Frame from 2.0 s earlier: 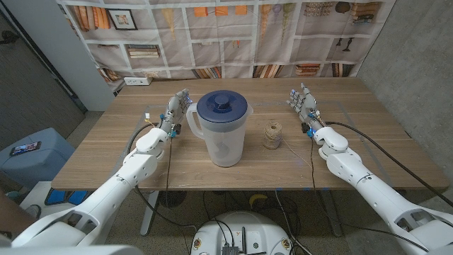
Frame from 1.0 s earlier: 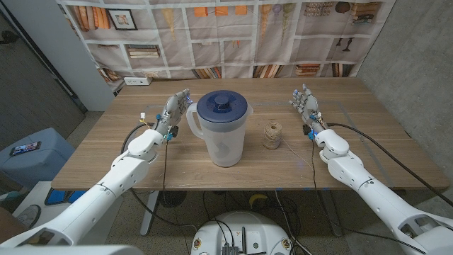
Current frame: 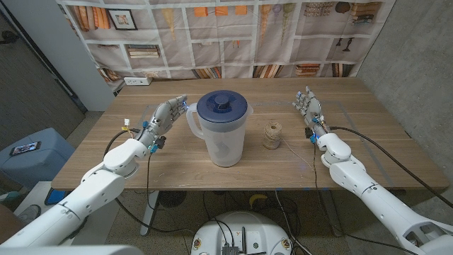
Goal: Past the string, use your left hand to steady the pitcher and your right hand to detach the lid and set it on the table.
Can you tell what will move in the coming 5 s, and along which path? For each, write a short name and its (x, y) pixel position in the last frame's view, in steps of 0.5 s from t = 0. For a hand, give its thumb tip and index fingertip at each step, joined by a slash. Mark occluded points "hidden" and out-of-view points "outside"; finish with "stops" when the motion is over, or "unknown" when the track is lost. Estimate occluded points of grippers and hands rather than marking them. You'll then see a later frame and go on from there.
left robot hand: (186, 96)/(187, 105) (184, 99)/(184, 107) (180, 102)/(181, 109) (176, 108)/(177, 109) (174, 115)/(178, 108) (176, 119)/(180, 108) (178, 123)/(183, 110) (182, 123)/(187, 110) (185, 123)/(190, 110) stops
right robot hand: (307, 87)/(299, 94) (308, 88)/(300, 94) (310, 87)/(302, 94) (311, 87)/(303, 94) (311, 87)/(304, 93) (313, 87)/(305, 93) (314, 88)/(306, 94) (316, 89)/(307, 94) (318, 90)/(309, 96) stops

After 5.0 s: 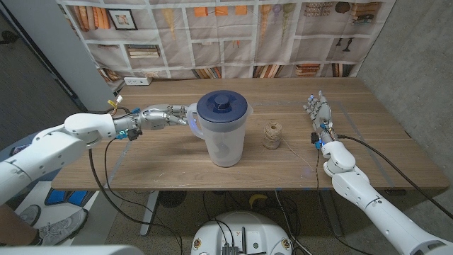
translucent plastic pitcher: (222, 130) (222, 130) (222, 130) (222, 130) (222, 128) (223, 127) (224, 125) (225, 122) (227, 119) (228, 117) (228, 116)
dark blue pitcher lid: (222, 107) (222, 107) (222, 107) (222, 107) (223, 106) (224, 104) (225, 102) (227, 100) (229, 97) (231, 95) (232, 93)
left robot hand: (188, 123)/(193, 110) (190, 124)/(194, 110) (191, 125)/(195, 112) (192, 125)/(195, 113) (192, 124)/(196, 112) (193, 123)/(197, 112) (194, 121)/(198, 111) (196, 118)/(200, 107) (198, 114)/(201, 104) (199, 110)/(203, 101) (200, 108)/(204, 99)
right robot hand: (320, 91)/(311, 96) (321, 91)/(311, 97) (321, 92)/(312, 98) (322, 93)/(313, 98) (323, 93)/(313, 98) (323, 94)/(313, 98) (323, 93)/(314, 98) (323, 92)/(314, 96) (324, 88)/(314, 93) (324, 81)/(313, 85) (318, 73)/(310, 75)

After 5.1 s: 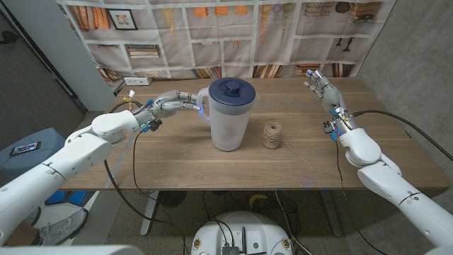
right robot hand: (316, 72)/(309, 73) (300, 74)/(299, 68) (287, 78)/(287, 65) (275, 77)/(275, 60) (265, 78)/(263, 55) (256, 81)/(253, 58) (252, 85)/(246, 62) (249, 88)/(241, 66) (247, 91)/(237, 70) (246, 93)/(235, 74) (245, 91)/(233, 77)

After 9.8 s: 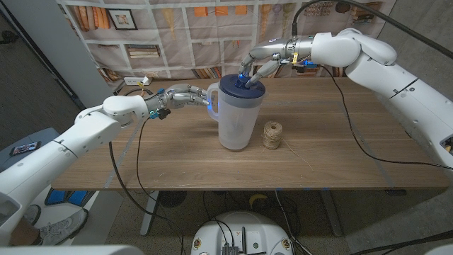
right robot hand: (247, 86)/(239, 80) (248, 85)/(240, 79) (248, 84)/(241, 77) (250, 83)/(242, 76) (250, 82)/(244, 76) (250, 80)/(246, 77) (251, 77)/(246, 75) (251, 76)/(243, 69) (251, 79)/(241, 68) (251, 82)/(238, 70) (250, 85)/(236, 74)

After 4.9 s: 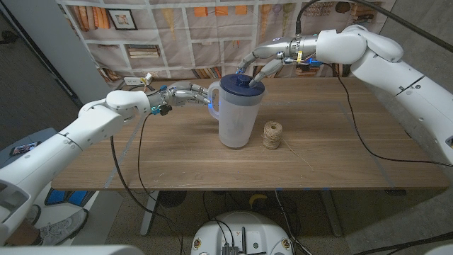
right robot hand: (251, 85)/(236, 74) (249, 86)/(236, 78) (248, 86)/(235, 81) (247, 88)/(234, 83) (247, 87)/(235, 81) (247, 86)/(236, 80) (246, 85)/(237, 78) (247, 83)/(238, 76) (248, 82)/(239, 74) stops

